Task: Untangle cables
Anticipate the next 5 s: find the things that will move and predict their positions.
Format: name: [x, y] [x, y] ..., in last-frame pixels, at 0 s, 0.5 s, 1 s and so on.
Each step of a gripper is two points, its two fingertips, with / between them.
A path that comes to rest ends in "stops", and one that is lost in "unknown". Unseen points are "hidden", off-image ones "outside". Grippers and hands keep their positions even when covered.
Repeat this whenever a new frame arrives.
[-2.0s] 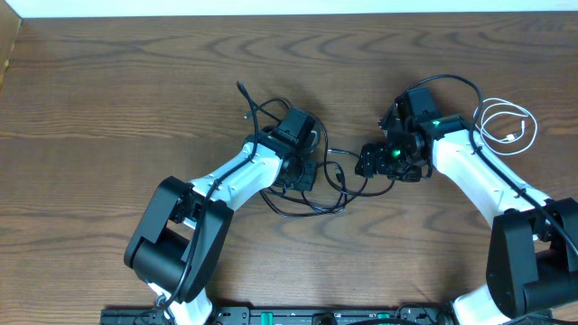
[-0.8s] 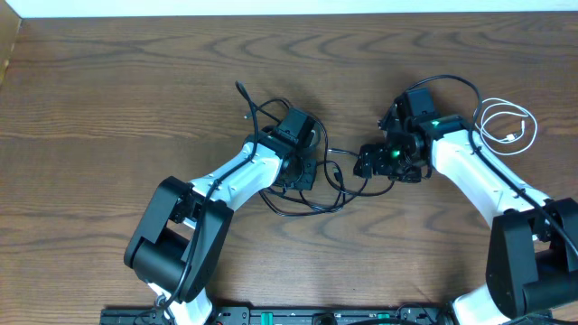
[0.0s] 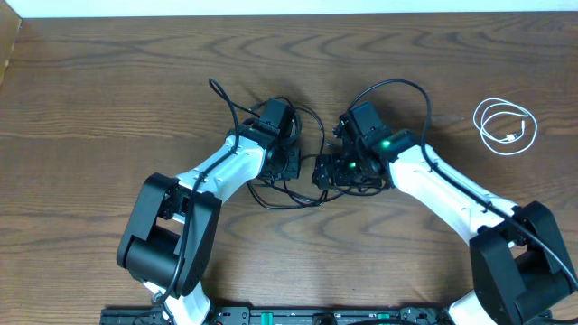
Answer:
robot's left gripper: [288, 171]/[289, 171] [291, 163]/[292, 163] [299, 164]/[300, 164] [299, 159]/[301, 159] [299, 160]/[301, 160] [296, 154]/[297, 154] [296, 155]/[297, 155] [306, 155]/[307, 155] [308, 155]/[309, 155] [307, 150]/[308, 150] [307, 149]/[308, 149]
robot's right gripper: [313, 179]/[349, 179] [309, 183]/[346, 181] [304, 187]/[342, 185] [293, 190]/[330, 187] [291, 189]/[330, 187] [293, 186]/[332, 184] [294, 188]/[334, 187] [295, 186]/[335, 185] [296, 186]/[336, 184] [297, 186]/[336, 183] [320, 179]/[349, 178]

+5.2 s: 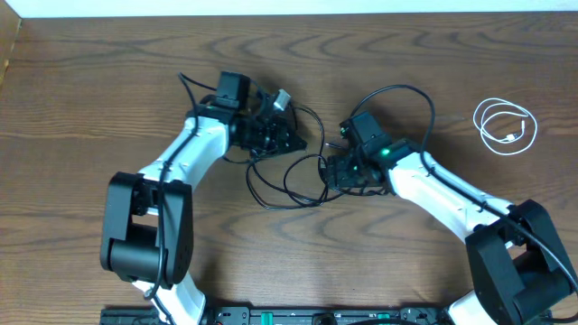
long black USB cable: [307, 172] [307, 172] [307, 172] [308, 173] [309, 176] [310, 180] [311, 184] [311, 186] [311, 187] stops
robot's left gripper: [302, 144]/[303, 144] [286, 152]/[288, 151] [294, 166]/[297, 165] [295, 168]/[300, 168] [295, 168]/[300, 168] [295, 168]/[300, 168] [295, 168]/[300, 167] [293, 167]/[298, 167] [282, 166]/[287, 166] [277, 164]/[282, 165] [270, 164]/[275, 164]
robot's right gripper: [328, 175]/[354, 175] [326, 186]/[342, 183] [330, 189]/[338, 187] [333, 190]/[343, 189] [329, 203]/[335, 202] [329, 217]/[332, 215] [336, 225]/[336, 225] [329, 230]/[336, 224] [324, 230]/[335, 222] [325, 228]/[326, 228] [322, 212]/[322, 212]

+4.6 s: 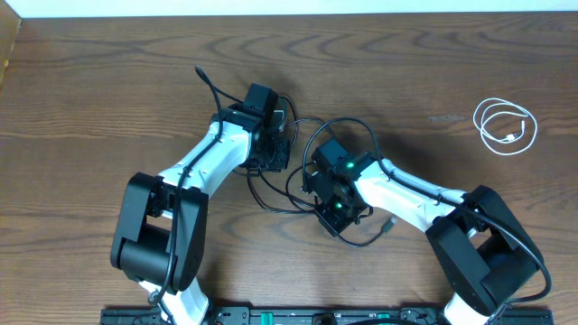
long black USB cable: [311, 189] [313, 191] [315, 194] [320, 199] [320, 200] [320, 200] [320, 200] [317, 199] [311, 190] [307, 166] [312, 142]
thin black USB cable: [285, 162] [286, 163] [286, 165] [286, 165] [286, 165] [286, 165] [286, 165] [283, 164] [279, 158] [277, 148] [281, 141]
robot's left gripper: [277, 164]/[282, 164] [263, 162]/[270, 162] [255, 160]/[264, 160] [252, 160]/[264, 160] [252, 160]/[264, 160] [252, 160]/[264, 160] [252, 160]/[264, 160] [252, 160]/[264, 160] [252, 160]/[264, 160] [263, 159]/[275, 158] [270, 151]/[280, 147]
robot's right gripper: [326, 227]/[326, 227] [321, 188]/[321, 188] [337, 122]/[337, 122] [359, 138]/[372, 130] [338, 179]/[357, 177] [317, 212]/[327, 214] [316, 217]/[324, 220] [312, 218]/[314, 219] [307, 221]/[307, 221] [313, 172]/[313, 172] [323, 140]/[323, 140]

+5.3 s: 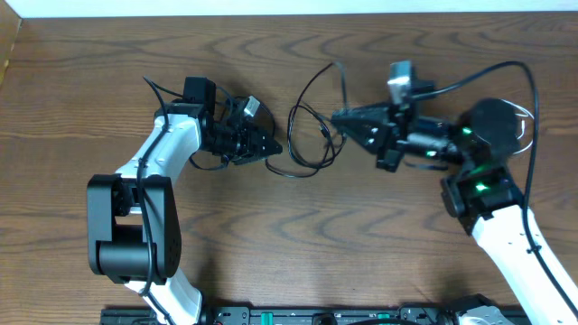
long black USB cable: [315, 129] [354, 114] [367, 114] [367, 114] [368, 114] [375, 118] [382, 134] [389, 170] [396, 205] [397, 212] [397, 212]
thin black USB cable: [284, 137] [295, 135] [303, 136] [303, 136] [303, 136] [284, 130] [277, 130] [287, 139] [298, 148] stops
robot's left gripper: [270, 153]/[281, 150] [268, 154]/[280, 150] [288, 164]/[303, 162] [319, 156]/[336, 156] [318, 155]/[335, 153] [276, 151]/[278, 151] [286, 145]/[287, 146] [310, 151]/[310, 152] [319, 160]/[320, 161] [319, 166]/[320, 166] [319, 166]/[319, 167]
robot's right gripper: [335, 118]/[335, 118] [407, 75]/[407, 75] [417, 69]/[417, 69] [416, 70]/[416, 70] [419, 70]/[419, 70] [486, 58]/[486, 58] [480, 99]/[480, 99] [455, 125]/[479, 142] [381, 146]/[411, 149] [344, 145]/[363, 137] [331, 135]/[347, 127]

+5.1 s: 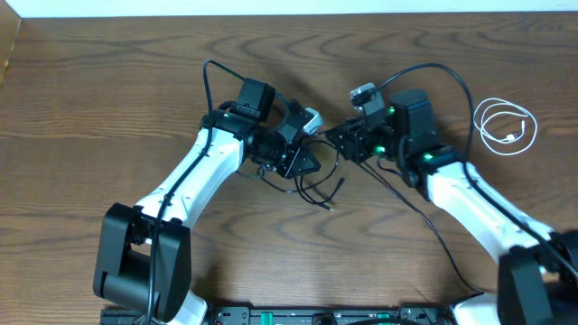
long black USB cable: [396, 212] [391, 218] [392, 214] [392, 209] [393, 205] [374, 195] [356, 186] [341, 178] stops
thin black USB cable: [298, 153] [297, 149] [302, 141] [307, 133] [312, 125] [347, 116] [383, 107] [418, 101] [456, 110] [479, 122] [481, 130]
robot's left gripper: [319, 166]/[319, 167] [289, 159]/[311, 170] [274, 154]/[301, 161] [287, 151]/[311, 160] [296, 153]/[297, 153] [249, 145]/[250, 145] [220, 147]/[221, 146] [221, 150]/[222, 150] [221, 150]/[222, 149] [221, 149]/[222, 148] [228, 150]/[229, 149]
robot's right gripper: [326, 132]/[342, 125] [335, 119]/[335, 119] [350, 103]/[350, 103] [346, 108]/[346, 108] [341, 108]/[341, 108] [376, 91]/[376, 91] [394, 77]/[394, 77] [457, 67]/[457, 67] [537, 90]/[538, 92] [492, 109]/[520, 137] [425, 126]/[458, 145]

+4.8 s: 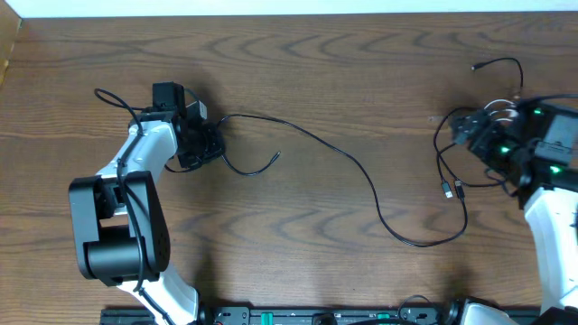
long black USB cable: [341, 178] [349, 177] [350, 176] [327, 179] [295, 181] stops
robot's left gripper: [222, 151]/[223, 151] [236, 148]/[237, 148] [248, 148]/[250, 147] [253, 156]/[255, 155] [256, 171]/[265, 169] [251, 169]/[273, 162] stops
robot's right gripper: [450, 120]/[481, 143] [395, 143]/[429, 159] [347, 168]/[380, 178] [295, 165]/[324, 171] [281, 155]/[308, 160] stops

